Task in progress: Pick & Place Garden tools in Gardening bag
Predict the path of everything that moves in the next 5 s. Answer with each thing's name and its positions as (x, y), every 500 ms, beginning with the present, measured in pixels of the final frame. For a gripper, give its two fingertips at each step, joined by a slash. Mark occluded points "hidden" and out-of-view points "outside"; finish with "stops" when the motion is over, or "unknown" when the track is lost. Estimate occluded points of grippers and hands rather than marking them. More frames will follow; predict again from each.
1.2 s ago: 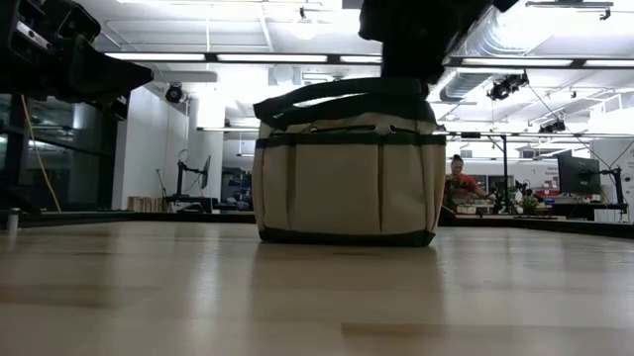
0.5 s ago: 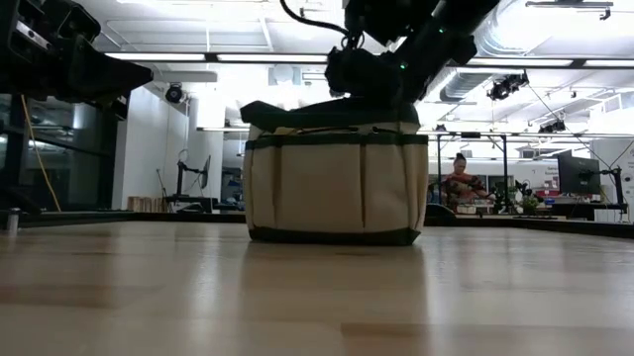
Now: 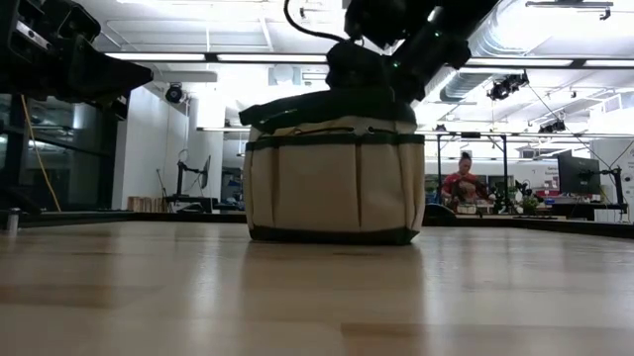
robot's right gripper: (324, 163)/(324, 163) (325, 158)/(325, 158) (325, 152)/(325, 153) (324, 106)/(327, 117) (344, 81)/(348, 94) (386, 46)/(384, 63) (440, 17)/(431, 40) (471, 27)/(461, 48) (485, 25)/(477, 44) (486, 64)/(482, 80) (493, 81)/(486, 95)

